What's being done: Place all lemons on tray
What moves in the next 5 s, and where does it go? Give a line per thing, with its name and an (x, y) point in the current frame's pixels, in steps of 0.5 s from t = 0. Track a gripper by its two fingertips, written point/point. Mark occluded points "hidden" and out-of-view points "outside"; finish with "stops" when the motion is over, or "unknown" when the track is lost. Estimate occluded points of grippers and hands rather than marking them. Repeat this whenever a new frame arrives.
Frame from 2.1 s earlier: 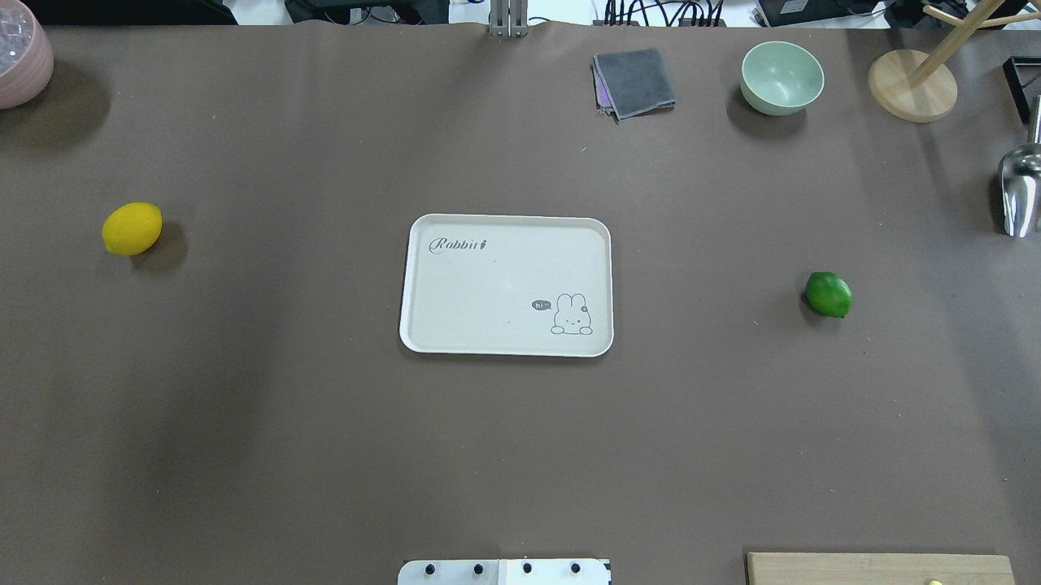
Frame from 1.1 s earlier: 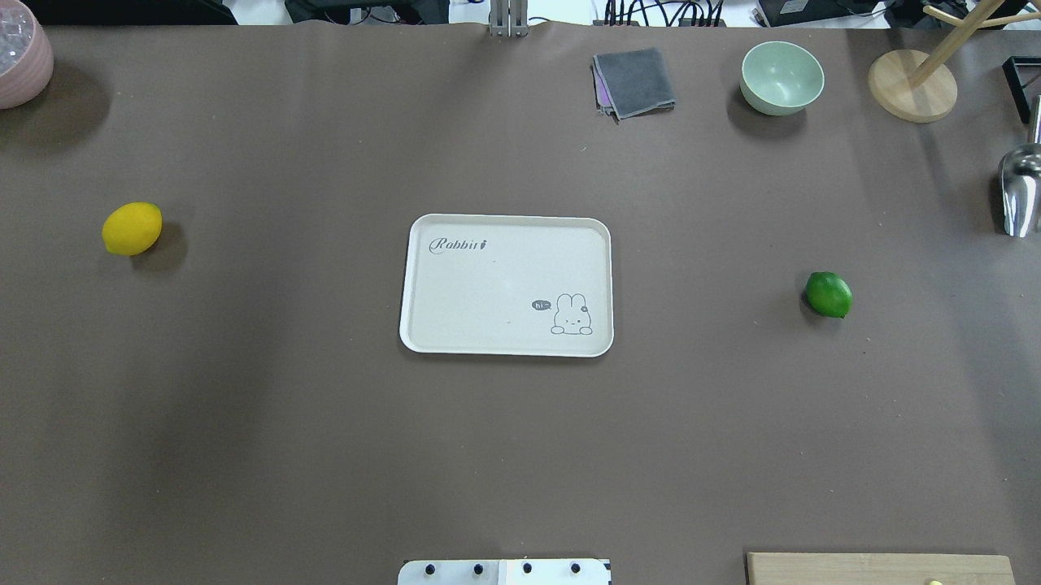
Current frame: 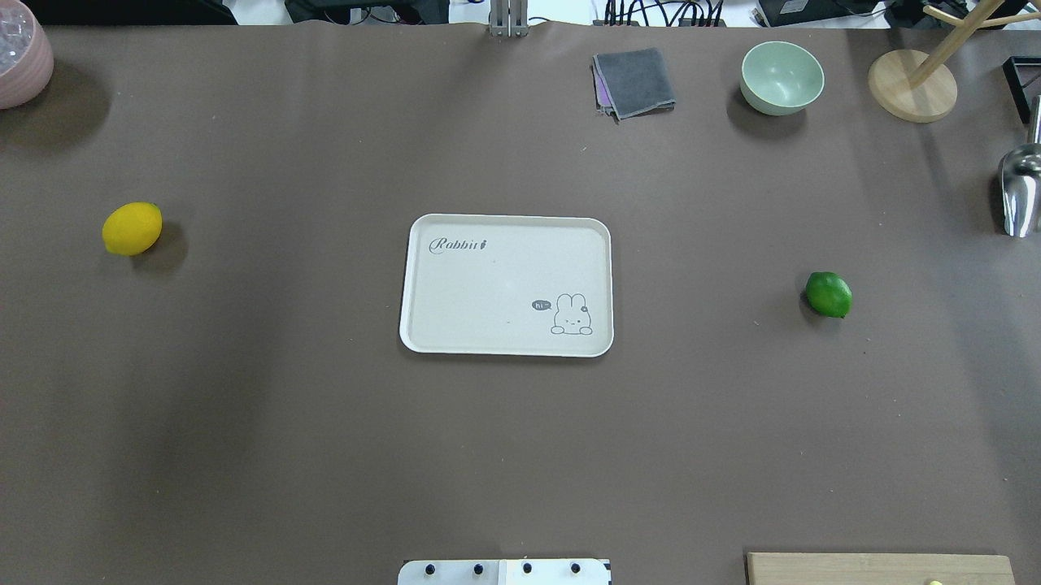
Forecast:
green lime: (828, 294) (828, 294) (828, 294) (828, 294) (828, 294) (828, 294) (828, 294) (828, 294) (828, 294) (826, 292) (805, 273)
robot's left gripper: outside outside outside outside outside outside outside outside/(3, 162) (0, 155)/(49, 174) (7, 155)/(55, 175) (36, 164)/(79, 187)
robot's right gripper: outside outside outside outside outside (996, 222)/outside (889, 242)/(935, 223) (828, 270)/(878, 255) (814, 290)/(862, 275) (804, 304)/(842, 290) (793, 282)/(821, 274)

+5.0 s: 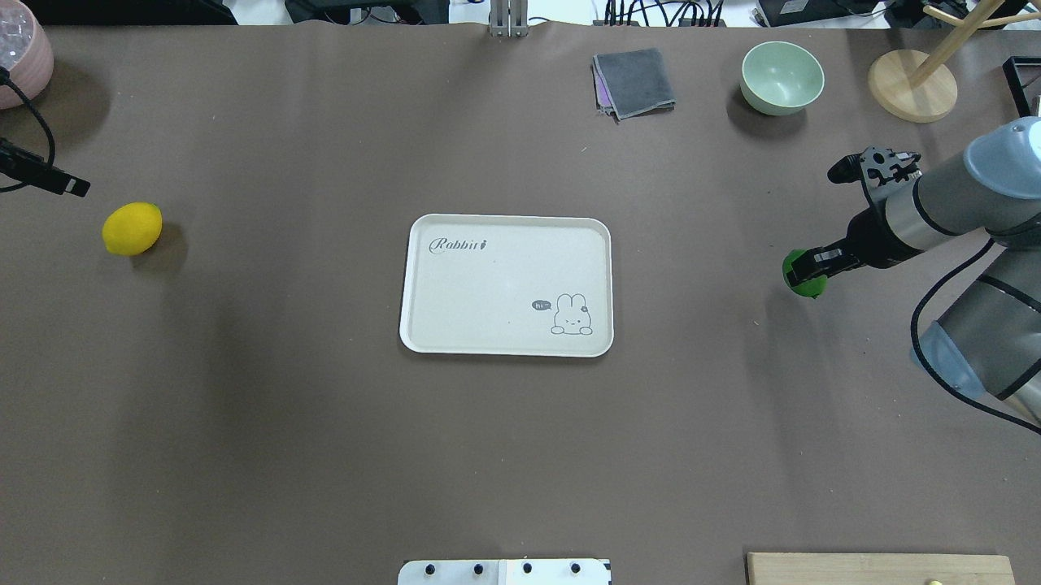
yellow lemon: (132, 229) (132, 229) (132, 229) (132, 229) (168, 218) (222, 200) (374, 235) (433, 249) (451, 256) (457, 266) (462, 276)
green lime: (805, 273) (779, 250) (741, 231) (696, 223) (676, 227) (656, 234) (606, 250) (585, 249) (572, 265) stops
robot's left gripper: (37, 165)/(80, 188) (71, 182)/(108, 210) (94, 189)/(132, 218) (118, 209)/(154, 238) (137, 220)/(169, 237) (211, 199)/(243, 199) (358, 230)/(393, 223) (420, 246)/(457, 237) (434, 252)/(472, 243) (441, 270)/(478, 263) (448, 284)/(486, 279)
robot's right gripper: (793, 281)/(821, 274) (757, 248)/(786, 247) (715, 229)/(745, 232) (677, 223)/(708, 228) (667, 222)/(699, 227) (637, 234)/(669, 238) (586, 251)/(619, 253) (567, 253)/(599, 254) (555, 270)/(587, 270) (534, 265)/(590, 266) (545, 230)/(604, 236)

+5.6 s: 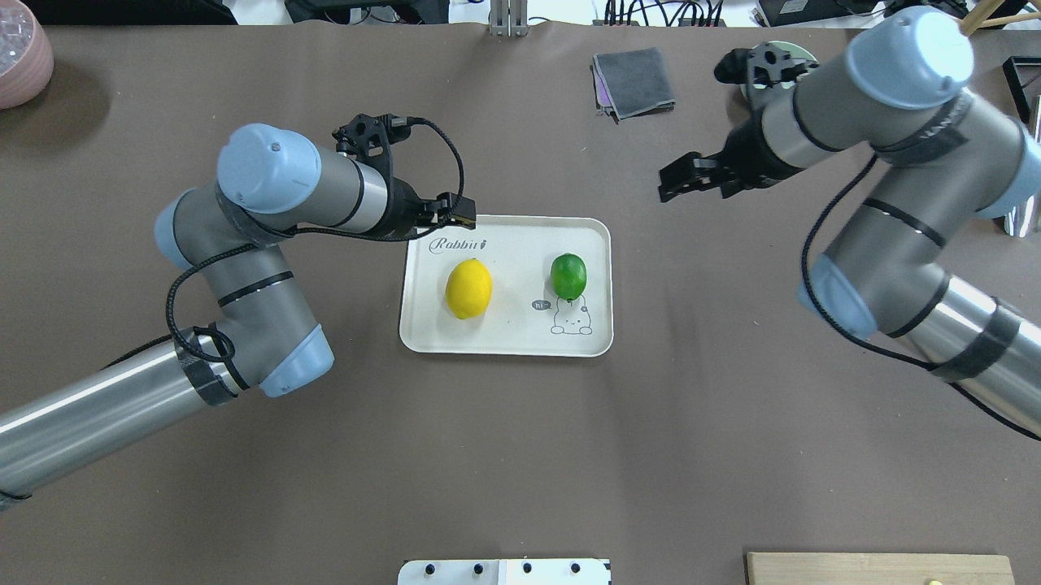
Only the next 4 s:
robot's left gripper: (420, 238)/(472, 230) (324, 181)/(377, 184) (170, 133)/(227, 135) outside/(18, 120) outside outside outside stops
robot's right gripper: (656, 195)/(713, 192) (837, 181)/(891, 168) (945, 179)/(1001, 174) outside outside stops

